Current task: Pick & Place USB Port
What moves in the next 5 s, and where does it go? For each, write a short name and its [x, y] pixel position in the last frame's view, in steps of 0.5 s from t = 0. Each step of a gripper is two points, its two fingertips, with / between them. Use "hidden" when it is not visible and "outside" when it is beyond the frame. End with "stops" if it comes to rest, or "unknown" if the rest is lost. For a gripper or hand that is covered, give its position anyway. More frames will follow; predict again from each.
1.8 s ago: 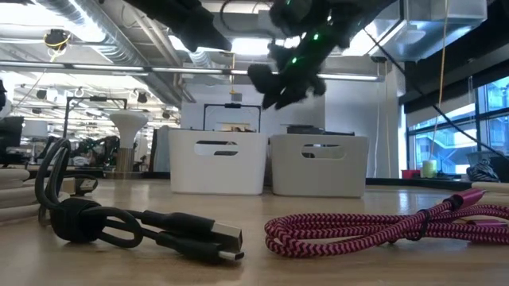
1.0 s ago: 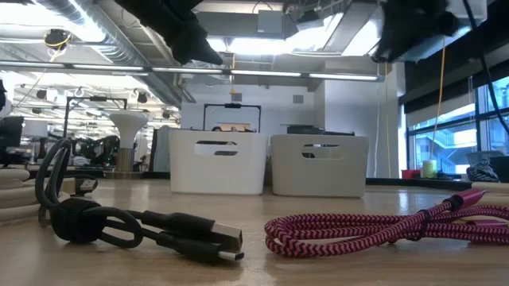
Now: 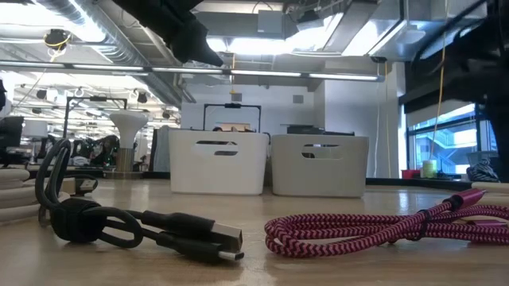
black bundled cable: hidden hidden [398, 51] hidden hidden hidden hidden [255, 29] [234, 84] [226, 133] [226, 151]
robot's left gripper: [218, 60]/[222, 64] [218, 60]/[222, 63] [225, 54]/[229, 53] outside outside outside outside outside [251, 81]/[250, 81] [234, 133]/[234, 134] [231, 163]/[230, 163]
robot's right gripper: outside [496, 201]/[503, 201] [405, 82]/[405, 82] outside outside outside outside [326, 34]/[334, 33] [365, 46]/[376, 41] [370, 51]/[380, 45] [377, 64]/[386, 57]

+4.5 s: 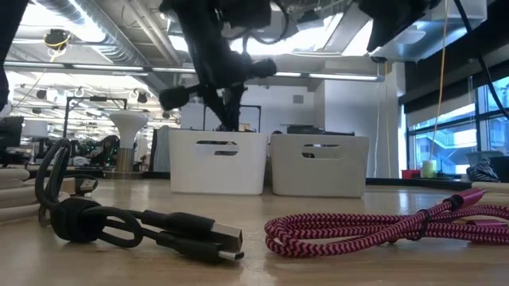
black bundled cable: [226, 133] [226, 151] [226, 153] hidden hidden hidden hidden hidden hidden hidden hidden
black bundled cable: [68, 186] [68, 186] [68, 186] [68, 186] [68, 186] [68, 186] [68, 186] [68, 186] [79, 165] [108, 112] [147, 56]
robot's left gripper: [234, 133]/[234, 134] [231, 163]/[230, 163] [234, 168]/[228, 169] [238, 148]/[227, 152] [190, 22]/[187, 20] [109, 29]/[108, 20] [64, 135]/[59, 135] [42, 181]/[32, 183] [26, 197]/[24, 197] [37, 169]/[36, 170] [159, 45]/[159, 45]
robot's right gripper: [370, 51]/[380, 45] [377, 64]/[386, 57] [377, 65]/[387, 58] [378, 65]/[387, 58] [383, 69]/[392, 63] [387, 72]/[395, 65] [386, 72]/[395, 65] stops

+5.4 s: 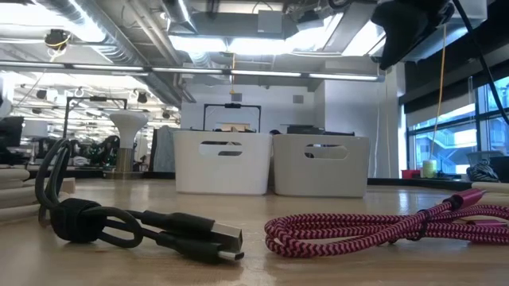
black bundled cable: [212, 2] [266, 10] [278, 3] [283, 3] [287, 3] [298, 29] [317, 89] [320, 140] hidden hidden hidden
robot's left gripper: outside [272, 1]/[272, 0] outside outside outside [275, 14]/[279, 5] [274, 17]/[278, 7] [273, 29]/[276, 20] [273, 28]/[277, 19] [271, 24]/[275, 15] [233, 3]/outside
robot's right gripper: [383, 69]/[391, 64] [315, 11]/[323, 13] outside outside outside [293, 17]/[295, 21] [314, 94]/[318, 96] [309, 143]/[313, 144] [303, 168]/[308, 169] [296, 153]/[311, 155] [322, 42]/[327, 60]

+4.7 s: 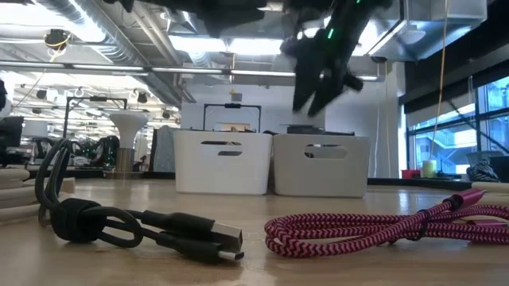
black cable with velcro strap: [137, 211] [137, 211] [137, 211] [137, 211] [148, 214] stops
white coiled cable: [20, 195] [20, 195] [20, 196] [19, 196] [23, 142] [78, 88] [145, 38] [199, 6] [219, 3] [224, 1] [233, 0]
robot's left gripper: [265, 15]/[267, 4] outside [95, 70]/[54, 44] [50, 202]/[3, 211] [30, 183]/[24, 184] [126, 39]/[125, 39] outside outside outside outside outside
robot's right gripper: [295, 113]/[309, 117] outside/[362, 23] [470, 9]/[427, 58] [450, 14]/[413, 58] [436, 20]/[401, 58] [436, 19]/[401, 57] [435, 27]/[399, 60] outside/[349, 28] outside outside outside

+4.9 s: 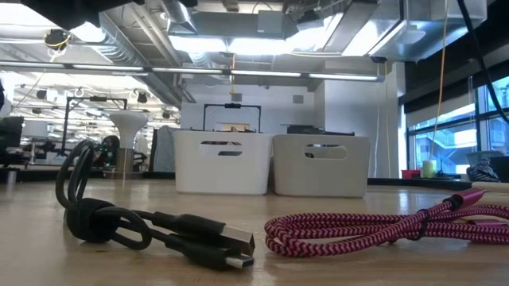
white coiled cable: [231, 0] [240, 2] [254, 5] [275, 29] [296, 52] [277, 82] [259, 111] [250, 131] [249, 136] stops
robot's right gripper: outside outside outside outside [296, 35]/[296, 35] [272, 84]/[272, 84] [259, 107]/[260, 108] [256, 137]/[256, 138] [254, 127]/[261, 132] [289, 93]/[294, 98] outside/[344, 18]

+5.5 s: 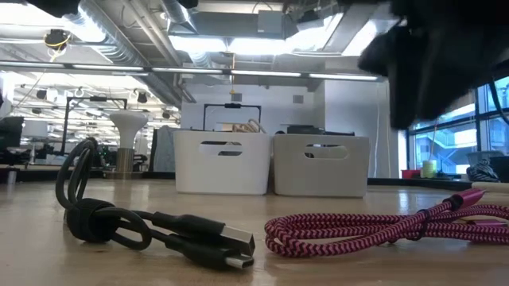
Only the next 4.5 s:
pink braided cable: [394, 228] [397, 229] [397, 230] [392, 207] [385, 125] [378, 42] hidden hidden hidden hidden
robot's right gripper: [428, 119]/[401, 128] [462, 199]/[429, 196] outside/[461, 198] [506, 229]/[458, 226] [472, 234]/[467, 233] [429, 71]/[426, 73] outside outside outside outside

